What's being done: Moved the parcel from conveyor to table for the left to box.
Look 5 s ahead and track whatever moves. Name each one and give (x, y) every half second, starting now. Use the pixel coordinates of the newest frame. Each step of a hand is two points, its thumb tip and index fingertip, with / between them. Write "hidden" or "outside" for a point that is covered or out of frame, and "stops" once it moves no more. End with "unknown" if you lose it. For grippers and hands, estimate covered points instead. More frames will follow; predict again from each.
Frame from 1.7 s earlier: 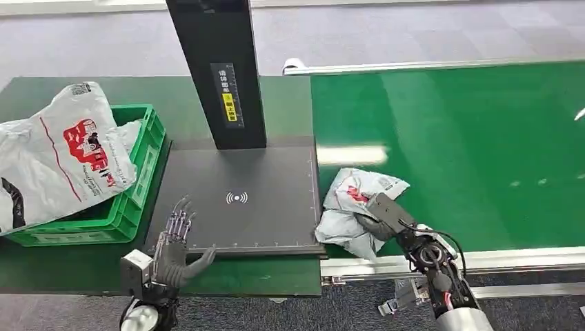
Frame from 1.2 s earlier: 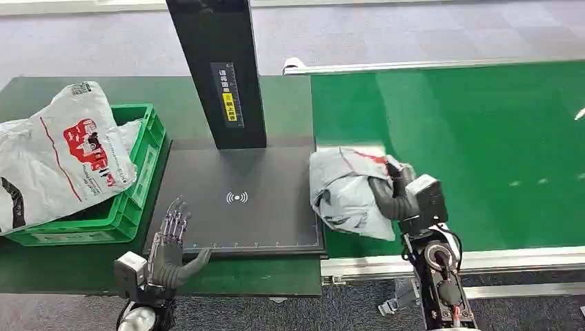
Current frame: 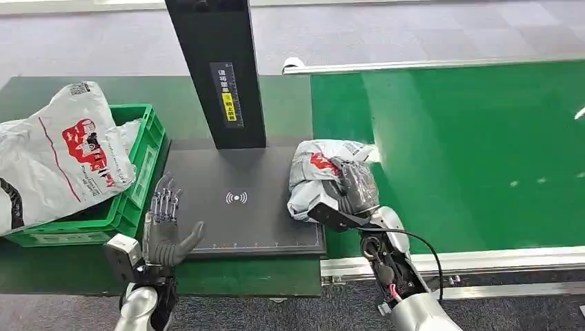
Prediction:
white plastic parcel with red logo: (329, 182) (307, 194) (285, 207) (263, 219) (269, 214) (273, 213) (275, 216) (277, 217) (283, 218) (293, 221) (297, 223)
left robot hand: (202, 222)/(170, 174) (203, 223)/(171, 175) (204, 224)/(172, 177) (205, 225)/(174, 178) (211, 228)/(181, 179) (216, 230)/(187, 180) (231, 229)/(204, 175) (254, 227)/(236, 168) (274, 225)/(269, 175) (293, 222)/(296, 189) (297, 221)/(299, 196)
right robot hand: (327, 185)/(332, 160) (303, 205)/(305, 181) (280, 226)/(279, 203) (256, 247)/(252, 224) (269, 238)/(277, 187) (278, 229)/(296, 163) (289, 224)/(309, 161) (311, 221)/(331, 165) (331, 208)/(355, 160) (345, 200)/(375, 157) (351, 202)/(383, 159)

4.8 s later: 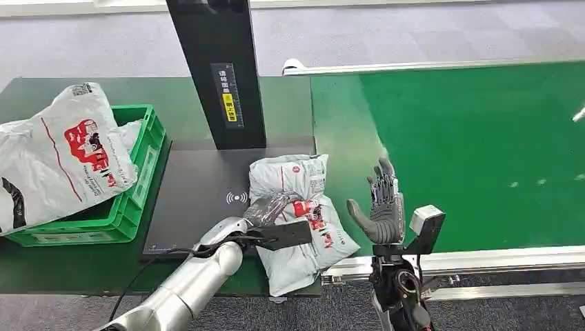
white plastic parcel with red logo: (297, 223) (297, 223) (296, 224) (283, 218) (219, 190) (166, 157) (114, 123) (93, 132) (73, 144) (80, 151) (84, 151)
left robot hand: (297, 222)/(301, 196) (296, 220)/(295, 197) (294, 217)/(290, 198) (279, 208)/(269, 191) (205, 174)/(187, 156) (154, 138)/(136, 122) (109, 101)/(92, 88) (86, 110)/(70, 99) (60, 122)/(44, 112) (80, 137)/(53, 106) (73, 134)/(46, 91)
right robot hand: (350, 201)/(382, 158) (352, 202)/(384, 159) (353, 204)/(386, 161) (356, 205)/(389, 163) (362, 209)/(397, 167) (368, 212)/(405, 171) (374, 216)/(413, 175) (372, 217)/(411, 174) (369, 218)/(408, 174) (368, 218)/(405, 172) (362, 218)/(398, 171)

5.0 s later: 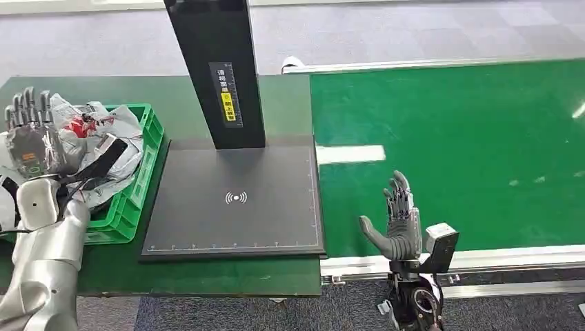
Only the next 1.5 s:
left robot hand: (73, 134)/(46, 91) (59, 130)/(17, 78) outside outside
right robot hand: (362, 218)/(398, 171) (359, 217)/(395, 172) (355, 216)/(389, 171) (352, 215)/(385, 171)

